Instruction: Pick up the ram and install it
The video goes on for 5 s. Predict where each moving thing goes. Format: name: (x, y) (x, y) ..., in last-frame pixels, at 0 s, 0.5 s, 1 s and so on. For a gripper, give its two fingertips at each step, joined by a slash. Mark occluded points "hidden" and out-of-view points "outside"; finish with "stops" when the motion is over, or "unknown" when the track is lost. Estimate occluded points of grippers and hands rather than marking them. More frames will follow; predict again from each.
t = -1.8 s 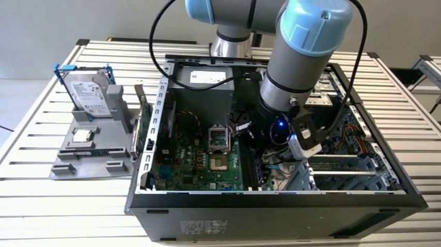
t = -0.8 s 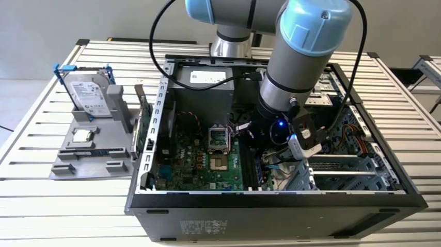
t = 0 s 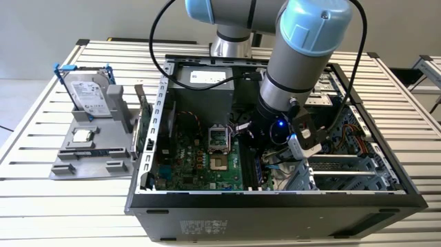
gripper: (257, 155)/(257, 155) (257, 155)/(257, 155) (258, 155)/(258, 155) (258, 155)/(258, 155) (257, 155)/(257, 155) (257, 156)/(257, 156) (257, 156)/(257, 156) (277, 153)/(240, 152) (277, 153)/(240, 151) (279, 149)/(241, 147) (281, 145)/(242, 144)

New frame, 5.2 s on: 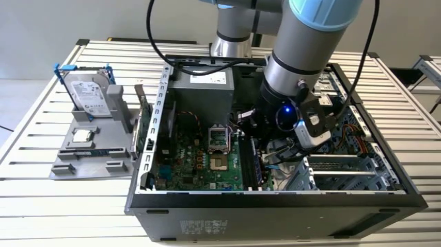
gripper: (281, 144)/(242, 142) (282, 142)/(242, 141) (261, 145)/(261, 145) stops

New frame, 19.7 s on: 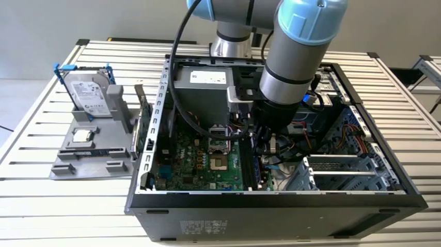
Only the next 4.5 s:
gripper: (257, 155)/(257, 155) (257, 155)/(257, 155) (257, 154)/(257, 154) (258, 152)/(258, 152) (258, 151)/(258, 151) (259, 149)/(259, 149) (260, 147)/(260, 147) (260, 145)/(260, 145) (261, 144)/(261, 144) (262, 142)/(262, 142)

